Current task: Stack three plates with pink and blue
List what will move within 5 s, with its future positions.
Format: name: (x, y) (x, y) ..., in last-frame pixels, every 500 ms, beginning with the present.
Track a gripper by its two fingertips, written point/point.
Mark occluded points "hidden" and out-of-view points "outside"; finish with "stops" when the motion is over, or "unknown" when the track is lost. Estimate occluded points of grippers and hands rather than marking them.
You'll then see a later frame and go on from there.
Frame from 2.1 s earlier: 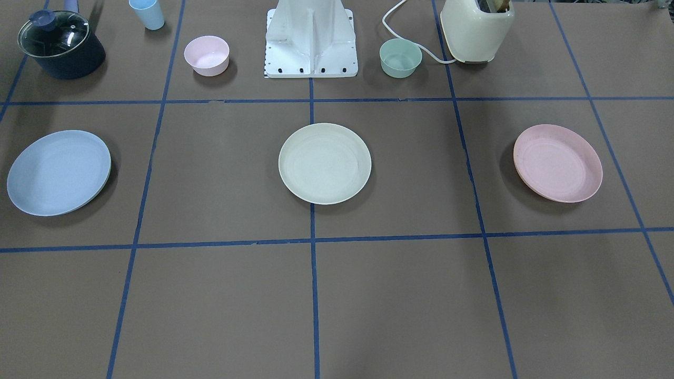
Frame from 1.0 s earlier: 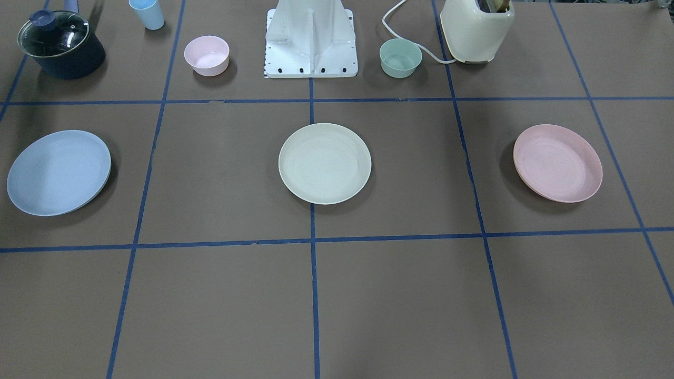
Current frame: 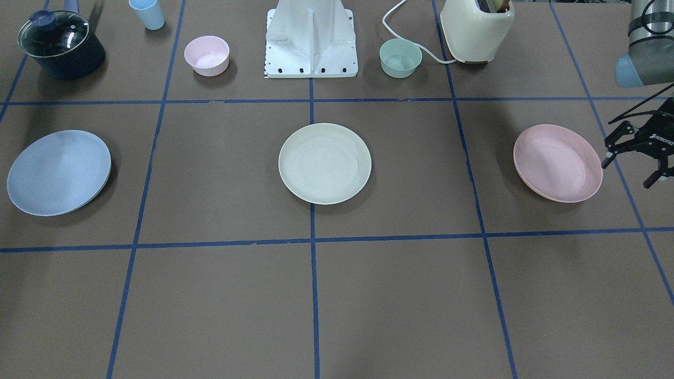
pink plate: (558, 163) (556, 162) (554, 161) (546, 158) (511, 148) (476, 139) (413, 138) (375, 147) (337, 156) (323, 158) (324, 154)
robot's left gripper: (644, 186)/(605, 168) (626, 186)/(590, 170) (613, 185)/(584, 172) (593, 181)/(591, 180) (573, 171)/(571, 170) (542, 161)/(540, 160) (433, 159)/(431, 158) (369, 171)/(368, 170) (367, 176)/(366, 175) (375, 171)/(374, 171) (370, 166)/(368, 166)

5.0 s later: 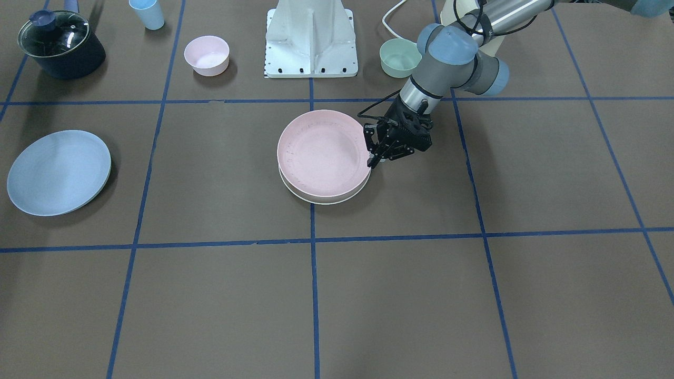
blue plate: (59, 173) (59, 173) (59, 173) (59, 173) (60, 172) (67, 169) (74, 166) (118, 170) (168, 175) (223, 173) (287, 160)
robot's left gripper: (369, 166)/(368, 166) (376, 168)/(364, 163) (443, 168)/(410, 148) (492, 157)/(458, 135) (496, 157)/(462, 135) (496, 157)/(462, 135) (496, 157)/(462, 135) (502, 158)/(467, 136) (600, 169)/(556, 147) outside outside
robot's right gripper: outside outside outside (17, 164)/outside (28, 169)/outside (21, 173)/(15, 174) (26, 174)/(23, 174) (53, 187)/(51, 187) (105, 185)/(104, 185) (177, 177)/(176, 177) (254, 157)/(252, 157)

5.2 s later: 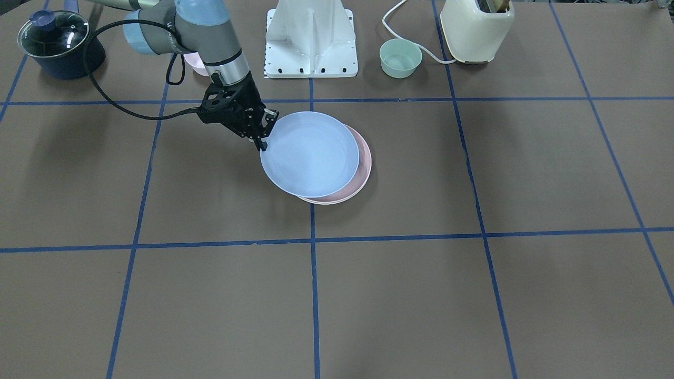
blue plate: (310, 155) (318, 156) (323, 158) stops
robot's right gripper: (263, 152)/(262, 152) (277, 152)/(276, 152) (282, 156)/(276, 156) (283, 160)/(248, 160) (207, 191)/(162, 192) (61, 213)/(3, 218) outside outside outside outside outside

